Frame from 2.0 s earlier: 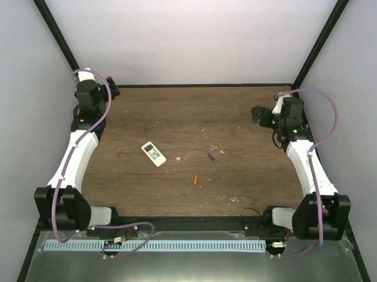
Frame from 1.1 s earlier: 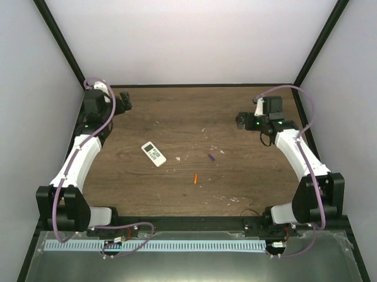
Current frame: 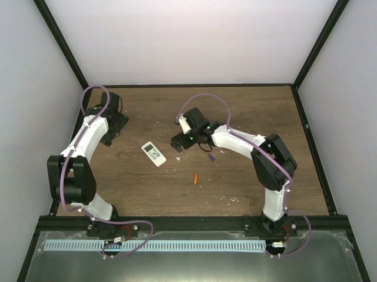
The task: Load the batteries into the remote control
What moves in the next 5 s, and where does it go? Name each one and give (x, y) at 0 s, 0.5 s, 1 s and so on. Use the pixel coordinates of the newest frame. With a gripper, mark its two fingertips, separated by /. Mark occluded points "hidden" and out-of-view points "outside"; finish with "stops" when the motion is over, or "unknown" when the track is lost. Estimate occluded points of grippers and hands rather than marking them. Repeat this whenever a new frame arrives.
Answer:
white remote control: (154, 154) (154, 154) (154, 154) (154, 154) (153, 154) (153, 155) (161, 151) (164, 143) (161, 134) (160, 132) (160, 129)
robot's left gripper: (108, 140)/(120, 123) (108, 145)/(119, 127) (107, 146)/(118, 127) (106, 146)/(116, 127) (105, 148)/(115, 129) (105, 148)/(114, 129) (115, 147)/(125, 129) (134, 135)/(141, 120) (147, 130)/(152, 120) (153, 124)/(155, 119) (154, 121)/(155, 119)
robot's right gripper: (171, 145)/(188, 134) (152, 153)/(167, 139) (151, 163)/(165, 148) (151, 169)/(165, 154) (152, 169)/(164, 157) (155, 166)/(163, 158) (164, 163)/(172, 155) (168, 153)/(177, 146) (165, 148)/(175, 141) (163, 147)/(172, 140) (162, 143)/(172, 137)

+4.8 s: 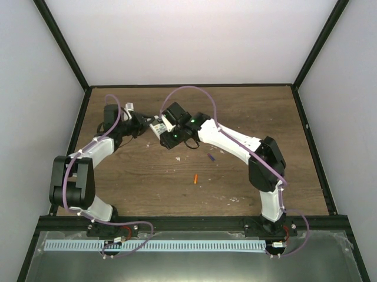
white remote control: (160, 130) (161, 128) (159, 124) (161, 121) (162, 121) (162, 122) (163, 122) (163, 122) (163, 121) (172, 116) (185, 119)
robot's left gripper: (154, 121)/(155, 119) (157, 121)/(158, 119) (152, 113)/(152, 111) (154, 108)/(154, 107) (155, 108)/(155, 107) (156, 108)/(156, 107) (158, 108)/(157, 108) (158, 108)/(158, 108) (159, 108)/(158, 107) (147, 105)/(145, 100) (142, 108)/(143, 98)
robot's right gripper: (162, 143)/(172, 137) (158, 143)/(175, 132) (172, 128)/(189, 121) (170, 128)/(184, 127) (167, 130)/(177, 133) (166, 132)/(173, 135) (165, 130)/(170, 132) (166, 131)/(168, 132) (166, 130)/(167, 131) (175, 125)/(177, 125) (189, 129)/(191, 127)

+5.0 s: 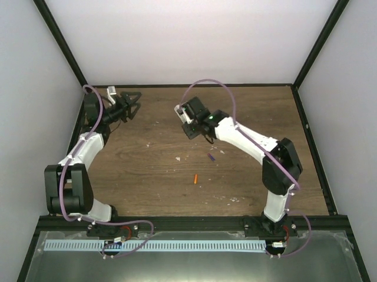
white remote control: (185, 118) (180, 127) (172, 130) (168, 130) (165, 133) (164, 133) (164, 131) (164, 129) (166, 126) (169, 127) (170, 135)
robot's left gripper: (141, 103)/(141, 94) (148, 127)/(148, 116) (154, 132)/(153, 120) (156, 132)/(155, 121) (156, 131)/(155, 121) (157, 129)/(157, 121) (157, 128)/(158, 125) (158, 128)/(158, 126) (159, 119)/(159, 117) (162, 120)/(163, 119) (165, 128)/(165, 126)
robot's right gripper: (189, 127)/(192, 126) (188, 131)/(190, 128) (180, 131)/(181, 129) (177, 130)/(178, 128) (174, 133)/(175, 130) (173, 133)/(173, 131) (173, 131)/(174, 129) (172, 132)/(175, 124) (162, 138)/(171, 118) (180, 125)/(195, 103) (182, 152)/(189, 128)

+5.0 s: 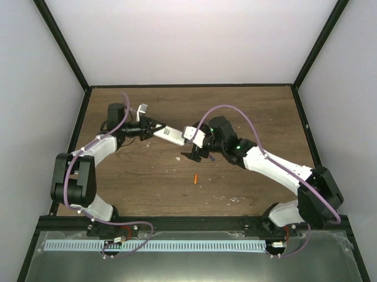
white remote control: (170, 135) (169, 137) (169, 138) (169, 139) (169, 137) (169, 136) (169, 134) (168, 134) (163, 129) (160, 127) (159, 126)
white battery cover: (181, 139) (180, 143) (180, 143) (180, 144) (180, 142) (180, 141) (180, 140) (179, 139) (188, 152) (201, 151) (205, 147)
robot's left gripper: (165, 128)/(165, 126) (165, 130)/(166, 129) (165, 131)/(166, 130) (165, 131)/(165, 130) (165, 129)/(165, 128) (165, 126)/(166, 125) (164, 126)/(165, 125) (163, 126)/(164, 125) (155, 121)/(156, 120) stops
robot's right gripper: (182, 152)/(189, 128) (181, 154)/(187, 131) (178, 150)/(182, 132) (179, 150)/(182, 137) (180, 148)/(183, 136) (181, 146)/(184, 134) (182, 146)/(185, 134) (181, 146)/(185, 134) (191, 159)/(194, 148) (201, 155)/(206, 144) (214, 143)/(223, 132)

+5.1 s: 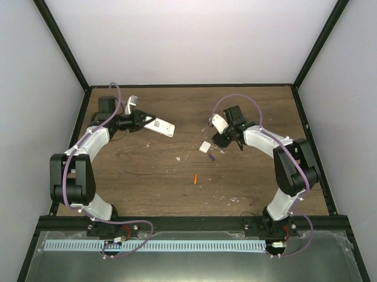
white remote control: (159, 126) (160, 132) (160, 130) (160, 131) (160, 133) stops
orange battery: (196, 179) (196, 179) (196, 179) (196, 179) (196, 179) (196, 179) (196, 179) (196, 179) (196, 179) (196, 179) (196, 170)
robot's left gripper: (154, 119)/(155, 118) (155, 126)/(156, 125) (155, 124)/(156, 123) (155, 124)/(156, 123) (155, 125)/(156, 124) (155, 129)/(156, 128) stops
robot's right gripper: (213, 141)/(223, 130) (211, 148)/(224, 138) (208, 158)/(217, 150) (205, 162)/(214, 155) (190, 164)/(202, 161) (188, 170)/(200, 170) (191, 176)/(199, 176) (191, 177)/(199, 177) (191, 177)/(199, 177) (193, 178)/(198, 178) (196, 176)/(198, 176)

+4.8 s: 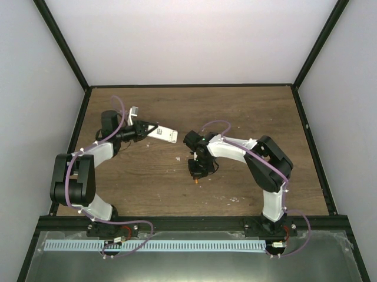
orange battery: (196, 179) (196, 154) (186, 137) (182, 135) (181, 134) (181, 134) (181, 134) (181, 135) (181, 134) stops
robot's right gripper: (195, 178)/(197, 178) (196, 153)/(197, 153) (185, 135)/(186, 135) (181, 134)/(182, 134) (180, 132)/(182, 132) (180, 131)/(181, 131) (181, 132)/(182, 132) (180, 133)/(183, 133) (180, 135)/(185, 135) (178, 135)/(186, 134) (182, 124)/(193, 124)

